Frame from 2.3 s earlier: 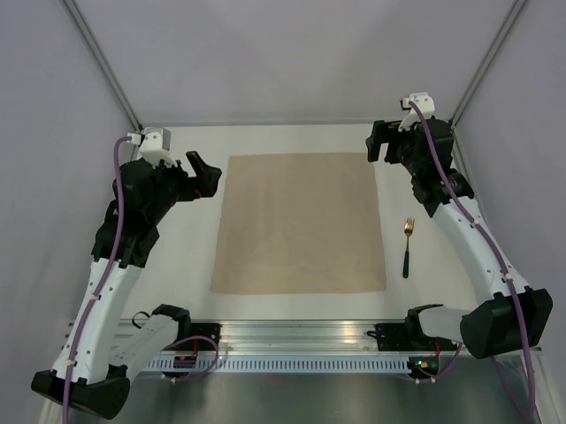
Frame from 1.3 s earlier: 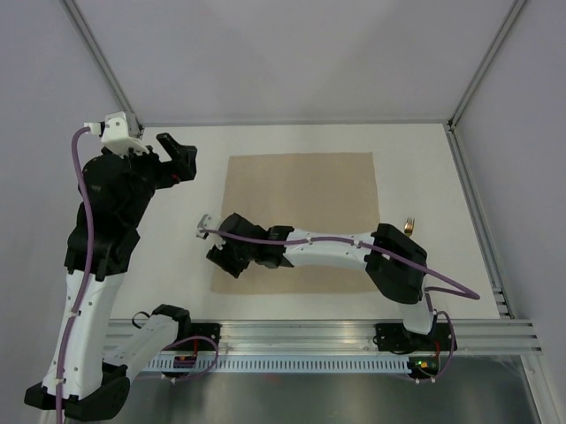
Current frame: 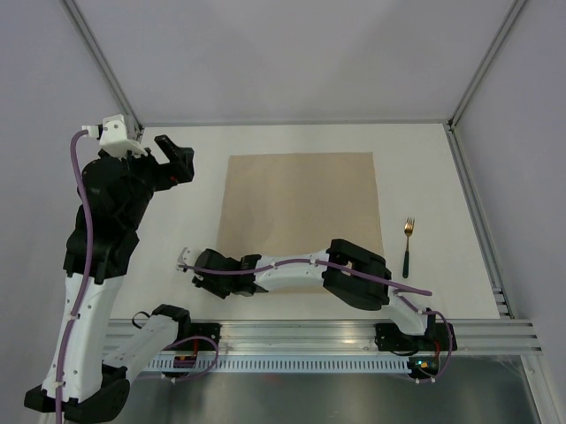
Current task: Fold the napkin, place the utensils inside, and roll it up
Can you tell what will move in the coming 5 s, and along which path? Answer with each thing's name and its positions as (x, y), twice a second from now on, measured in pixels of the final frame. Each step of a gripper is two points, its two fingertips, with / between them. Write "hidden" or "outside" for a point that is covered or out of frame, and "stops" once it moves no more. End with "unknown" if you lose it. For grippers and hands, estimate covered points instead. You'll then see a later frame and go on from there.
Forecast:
beige cloth napkin: (300, 224) (300, 224) (299, 225) (302, 224) (310, 217) (320, 208) (324, 206) (325, 204) (327, 203) stops
robot's left gripper: (156, 155)/(190, 149) (156, 156)/(190, 149) (155, 156)/(189, 150) (155, 156)/(190, 150) (164, 156)/(197, 150) (170, 155)/(202, 149) stops
robot's right gripper: (213, 287)/(216, 282) (213, 283)/(213, 283) (208, 271)/(208, 271) (235, 244)/(235, 244) (278, 204)/(278, 204) (314, 178)/(314, 178) (338, 174)/(338, 174) (348, 162)/(348, 162) (353, 157)/(353, 157) (357, 154)/(357, 154) (358, 147)/(358, 147)

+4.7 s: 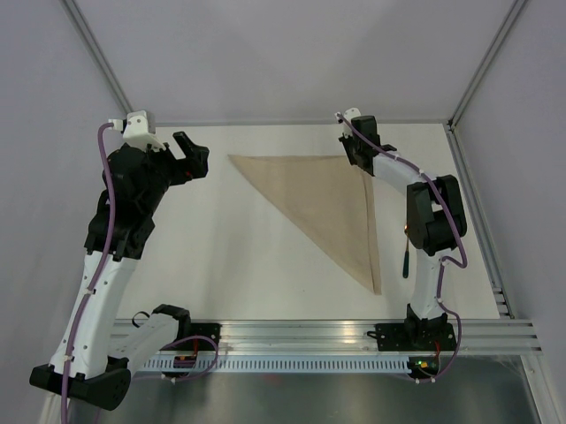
robot's left gripper: (174, 154)/(205, 148) (174, 154)/(205, 148) (174, 155)/(206, 149) (174, 156)/(206, 150) (175, 156)/(207, 150) (179, 160)/(210, 153) (184, 165)/(213, 159) stops
robot's right gripper: (357, 152)/(357, 152) (359, 147)/(359, 147) (364, 146)/(364, 146) (365, 151)/(365, 151) (364, 153)/(370, 151) (366, 154)/(381, 149) (414, 210)/(427, 208) (408, 239)/(418, 236) (407, 249)/(414, 246) (402, 254)/(409, 251) (405, 251)/(407, 250)

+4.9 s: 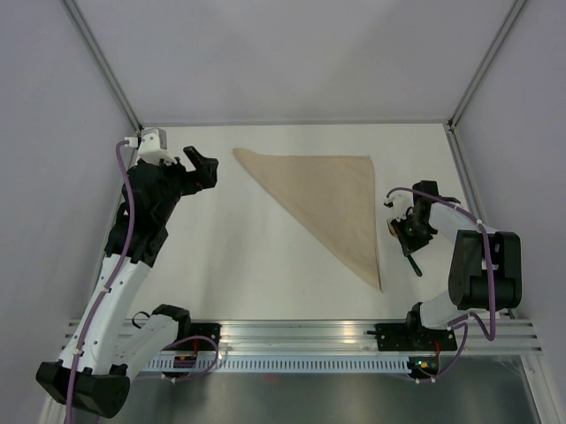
gold fork with dark green handle: (404, 248) (402, 231) (399, 210) (358, 198) (308, 202) (301, 209) stops
robot's right gripper: (405, 253)/(407, 252) (403, 235)/(405, 234) (402, 214)/(404, 214) (351, 201)/(352, 200) (311, 207)/(312, 206) (305, 214)/(306, 213) (302, 216)/(303, 216) (302, 216)/(303, 215) (302, 215)/(303, 214) (302, 215)/(303, 214) (302, 211)/(311, 205)

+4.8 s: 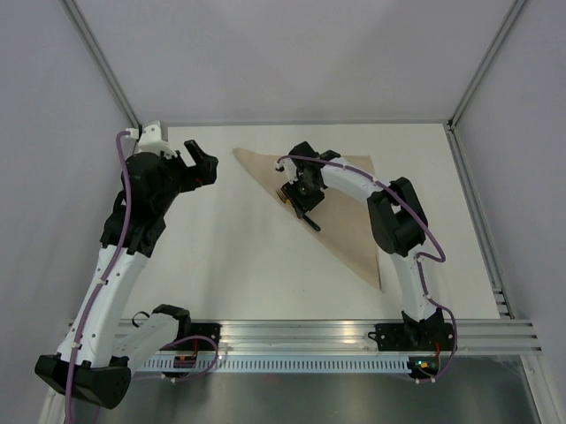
robot's left gripper: (185, 165)/(215, 159) (193, 163)/(222, 157) (262, 182)/(288, 190) (325, 233)/(340, 252) (352, 266)/(359, 285) (364, 279)/(368, 295) (374, 284)/(377, 297) (376, 285)/(379, 298) (379, 288)/(380, 295) (381, 288)/(381, 290) (381, 284)/(381, 284)
robot's right gripper: (300, 216)/(309, 209) (314, 195)/(325, 189) (353, 166)/(366, 162) (383, 170)/(396, 170) (390, 173)/(402, 173) stops

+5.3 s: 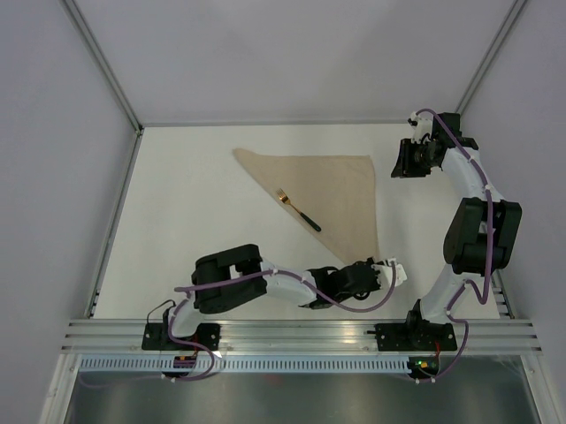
beige cloth napkin: (328, 198) (325, 194) (321, 190) (320, 188) stops
robot's left gripper: (379, 269)/(379, 269) (354, 219)/(354, 219) (314, 197)/(314, 197) (299, 190)/(299, 190) (289, 188)/(289, 188) (284, 191)/(284, 191) (283, 191)/(283, 191) (282, 184)/(282, 184) (278, 184)/(285, 183) (244, 155)/(251, 152) (231, 156)/(238, 151)

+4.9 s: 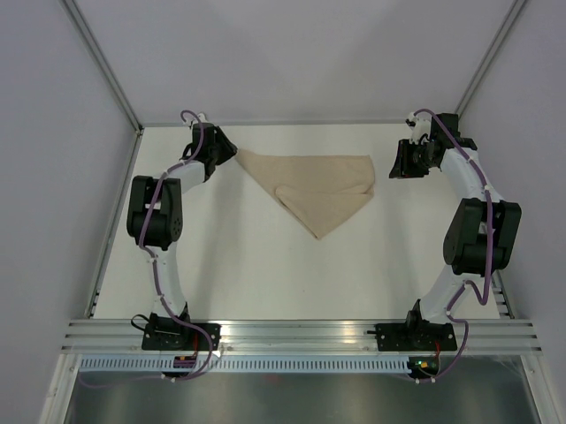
beige cloth napkin: (317, 185) (317, 185) (317, 185) (317, 185) (318, 186) (322, 188) (327, 190) (330, 192) stops
robot's left gripper: (229, 152)/(236, 148) (234, 155)/(241, 150) (236, 159)/(242, 154) (240, 154)/(240, 154) (254, 153)/(254, 153) (293, 161)/(293, 161) (314, 186)/(314, 186) (318, 207)/(318, 207) (320, 220)/(320, 220) (317, 228)/(318, 229) (316, 217)/(322, 224)

